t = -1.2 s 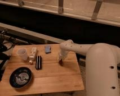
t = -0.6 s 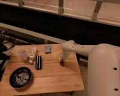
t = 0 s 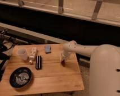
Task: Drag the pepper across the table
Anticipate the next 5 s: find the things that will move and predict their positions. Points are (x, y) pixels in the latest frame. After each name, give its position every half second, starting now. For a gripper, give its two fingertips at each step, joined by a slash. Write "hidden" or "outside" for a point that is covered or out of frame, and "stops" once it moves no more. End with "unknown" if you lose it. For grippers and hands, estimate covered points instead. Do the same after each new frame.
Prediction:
dark red pepper: (63, 63) (65, 63) (66, 64) (68, 64) (68, 64) (69, 64) (70, 63) (71, 63) (71, 63) stops
robot's right gripper: (60, 61)/(63, 61) (62, 61)/(65, 61) (63, 61)/(66, 61) (65, 61)/(68, 62) (66, 61)/(69, 62) (67, 61)/(69, 62) (67, 61)/(70, 62) (68, 61)/(71, 61) (69, 61)/(72, 61) (69, 61)/(72, 61) (70, 60)/(72, 61)

